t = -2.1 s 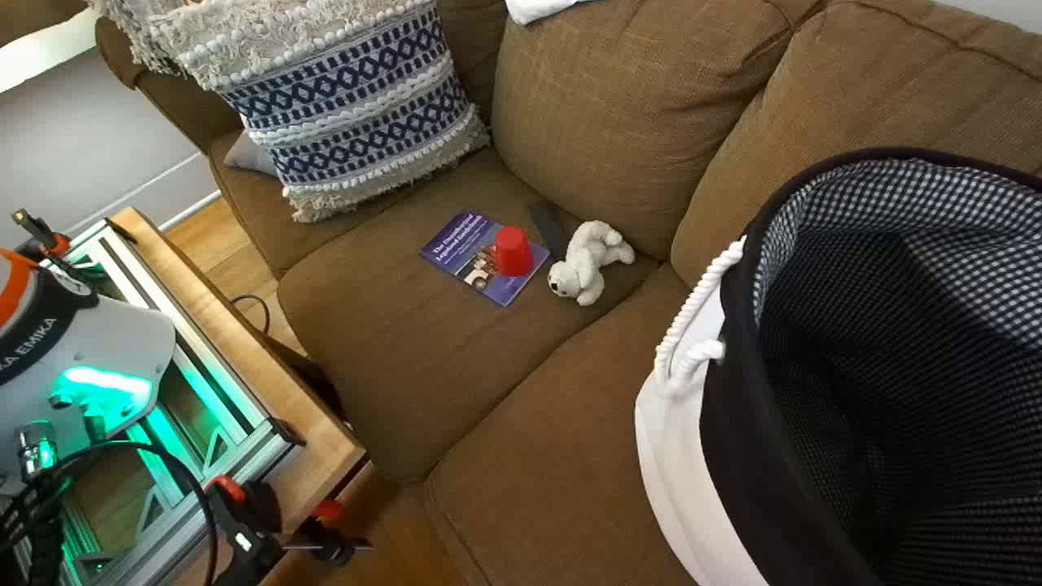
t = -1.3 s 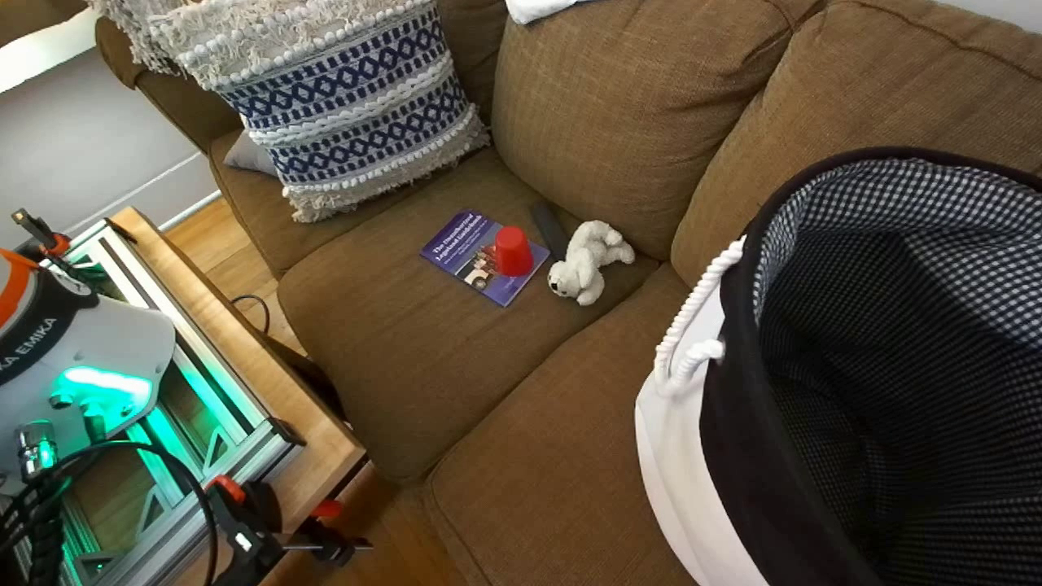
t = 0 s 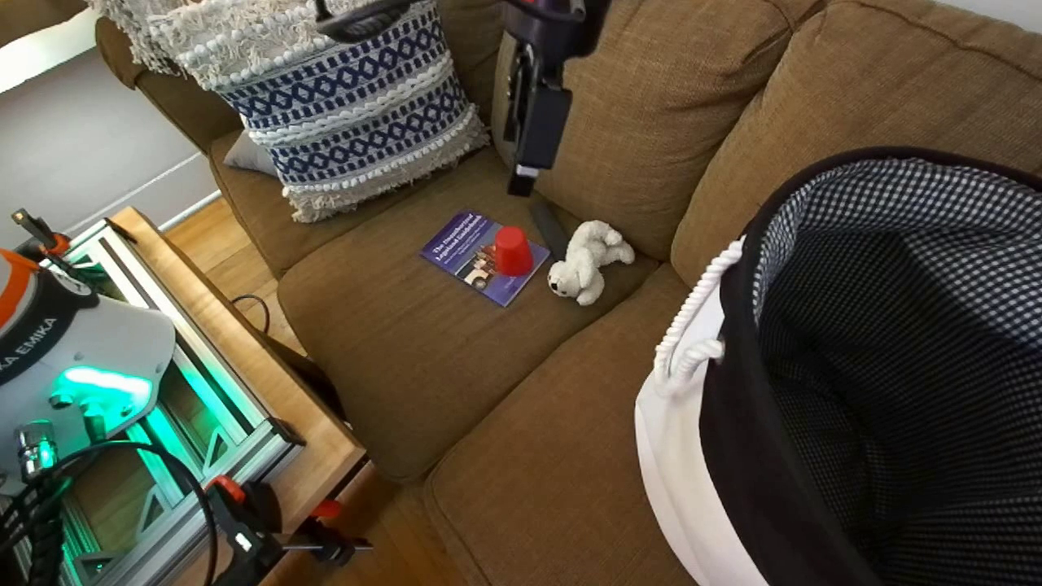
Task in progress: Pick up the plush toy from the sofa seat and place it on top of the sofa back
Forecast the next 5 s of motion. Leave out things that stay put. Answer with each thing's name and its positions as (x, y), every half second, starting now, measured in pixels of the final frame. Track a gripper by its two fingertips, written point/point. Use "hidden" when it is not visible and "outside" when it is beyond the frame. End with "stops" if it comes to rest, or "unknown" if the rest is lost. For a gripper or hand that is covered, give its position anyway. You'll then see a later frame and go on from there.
gripper: (520, 196)/(514, 147) (544, 181)/(528, 140) (576, 182)/(547, 154) (640, 212)/(595, 195) (635, 206)/(588, 191) (583, 250)/(541, 228) (587, 248)/(544, 226) (593, 253)/(553, 232) (601, 270)/(563, 249) (594, 274)/(574, 263) (578, 268)/(574, 265)

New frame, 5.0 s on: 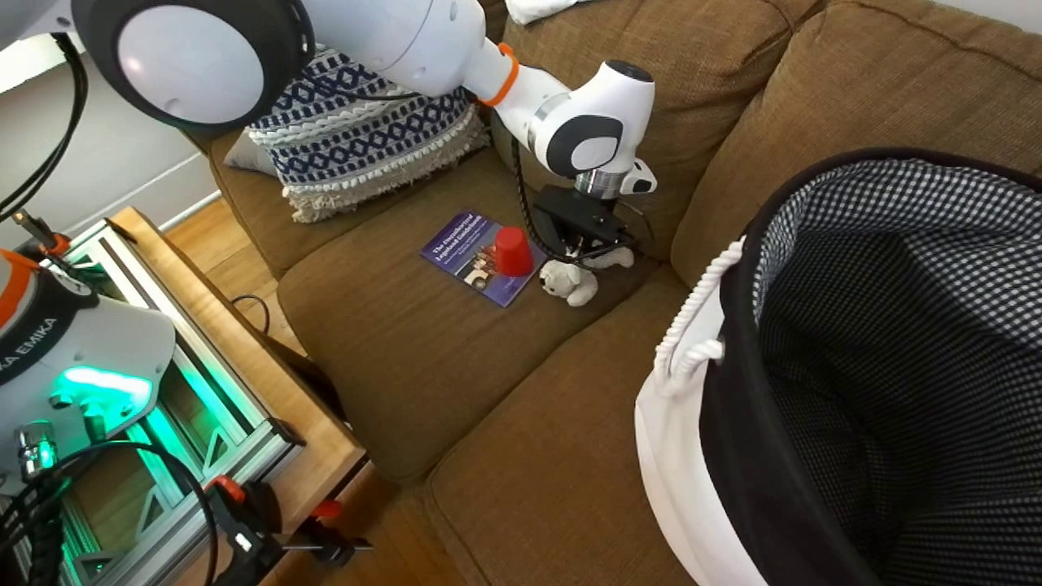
white plush toy: (584, 265) (573, 244) (567, 209) (566, 166) (558, 127) (604, 44) hidden hidden hidden hidden hidden
gripper: (578, 268)/(574, 265) (567, 246)/(563, 244) (563, 208)/(558, 206) (555, 153)/(551, 152) (531, 143)/(526, 142) outside outside outside outside outside outside

